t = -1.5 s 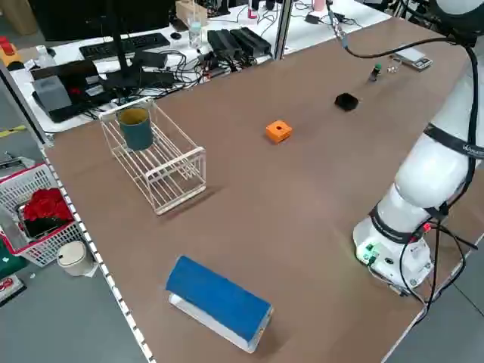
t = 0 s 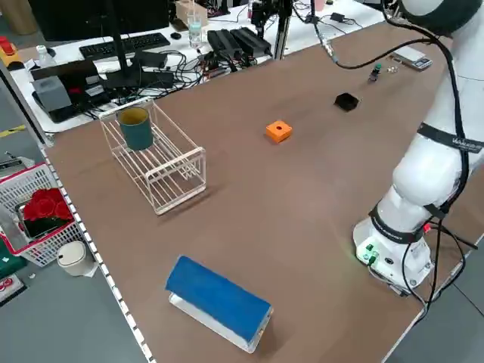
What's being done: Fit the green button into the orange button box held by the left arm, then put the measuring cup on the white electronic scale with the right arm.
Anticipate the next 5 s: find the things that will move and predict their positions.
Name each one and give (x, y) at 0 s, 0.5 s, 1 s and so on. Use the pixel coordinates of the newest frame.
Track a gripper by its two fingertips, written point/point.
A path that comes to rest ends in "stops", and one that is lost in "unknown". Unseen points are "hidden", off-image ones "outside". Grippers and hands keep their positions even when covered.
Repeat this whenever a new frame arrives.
left gripper: (260, 36)/(281, 30) (267, 64)/(287, 57) (275, 92)/(292, 84) (265, 115)/(281, 107) (267, 124)/(283, 115) (268, 128)/(284, 119) (269, 129)/(285, 121) (270, 131)/(286, 123) (271, 132)/(287, 124) (272, 136)/(287, 126) (273, 139)/(287, 128)
right gripper: outside outside (392, 15)/(404, 13) (387, 37)/(399, 34) (377, 58)/(390, 55) (374, 67)/(386, 65) (372, 74)/(384, 71) (372, 77)/(382, 74) stops

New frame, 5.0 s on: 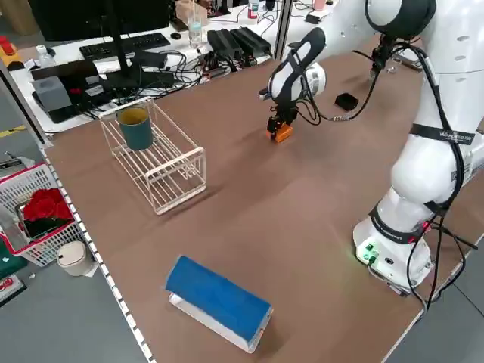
orange button box: (280, 132) (276, 110) (272, 88) (273, 79) (276, 75) (282, 70) (289, 66) (291, 67) (297, 65) (309, 63) (332, 68)
green push button: (375, 73) (367, 75) (359, 77) (353, 86) (349, 95) stops
left gripper: (273, 139)/(287, 128) (269, 117)/(283, 105) (265, 95)/(280, 83) (266, 87)/(281, 75) (269, 82)/(283, 70) (276, 78)/(290, 66) (283, 74)/(296, 61) (284, 75)/(299, 62) (290, 72)/(305, 60) (302, 70)/(317, 59) (326, 75)/(339, 64)
right gripper: (373, 75)/(380, 72) (365, 77)/(371, 74) (356, 79)/(363, 76) (351, 87)/(357, 84) (346, 95)/(353, 92) (347, 96)/(354, 93) (347, 97)/(354, 94) (343, 90)/(356, 87) (351, 66)/(366, 63) (364, 38)/(379, 35) outside

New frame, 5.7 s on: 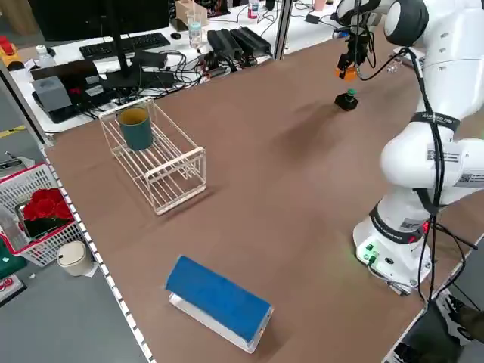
orange button box: (347, 72) (350, 78) (352, 83) (352, 84) (353, 86) (353, 87) (353, 87) (353, 88) stops
left gripper: (341, 78)/(353, 68) (344, 85)/(356, 75) (346, 89)/(358, 79) (347, 90)/(359, 80) (348, 92)/(359, 82) (348, 93)/(359, 83) (347, 93)/(359, 84) (347, 95)/(359, 85) stops

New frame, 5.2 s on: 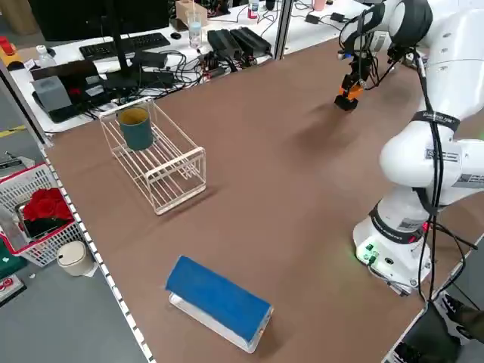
right gripper: (389, 64)/(401, 63) (389, 65)/(400, 64) (390, 66)/(399, 64) (390, 66)/(399, 64) (390, 66)/(399, 64) (390, 66)/(399, 64) (390, 64)/(399, 63) (389, 60)/(398, 58) (391, 54)/(400, 52) (393, 48)/(402, 47) outside

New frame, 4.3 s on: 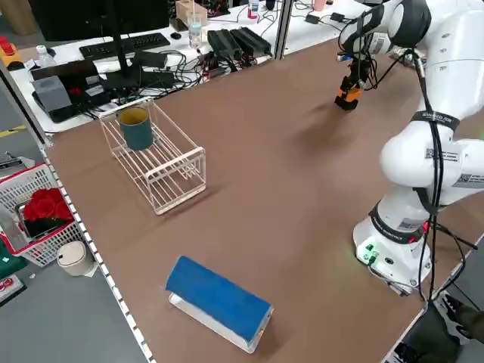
left gripper: (343, 99)/(356, 89) (343, 99)/(356, 89) (343, 99)/(356, 89) (342, 99)/(356, 89) (342, 97)/(357, 88) (343, 95)/(357, 86) (342, 92)/(356, 84) (342, 89)/(355, 82) (342, 87)/(355, 81) (347, 86)/(354, 82) (351, 85)/(354, 84)

